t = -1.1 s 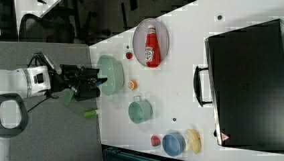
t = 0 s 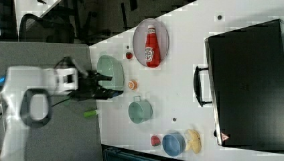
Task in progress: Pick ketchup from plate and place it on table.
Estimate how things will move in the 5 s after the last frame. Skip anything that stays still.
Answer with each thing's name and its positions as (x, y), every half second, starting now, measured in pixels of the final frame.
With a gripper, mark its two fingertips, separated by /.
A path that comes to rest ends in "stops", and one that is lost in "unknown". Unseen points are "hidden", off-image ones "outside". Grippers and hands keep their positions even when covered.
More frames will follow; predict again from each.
red ketchup bottle: (152, 48) (152, 48) (152, 48) (152, 48) (152, 49) (151, 49) (150, 47) (145, 50) (144, 59) (146, 72) (148, 85)
black robot gripper: (123, 92)/(112, 78) (133, 80)/(125, 74) (143, 67)/(136, 67) (153, 50)/(141, 53) (158, 50)/(144, 52) (161, 50)/(146, 52) (158, 48)/(146, 50) (153, 51)/(141, 52) (153, 61)/(141, 62) (156, 74)/(143, 75) (158, 87)/(145, 88)

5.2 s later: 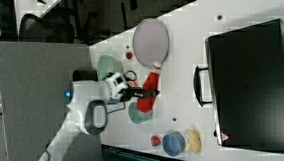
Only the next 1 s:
red ketchup bottle: (149, 90) (158, 92) (167, 94)
black robot gripper: (159, 93)/(146, 94) (163, 93)/(150, 93) (167, 94)/(153, 92)

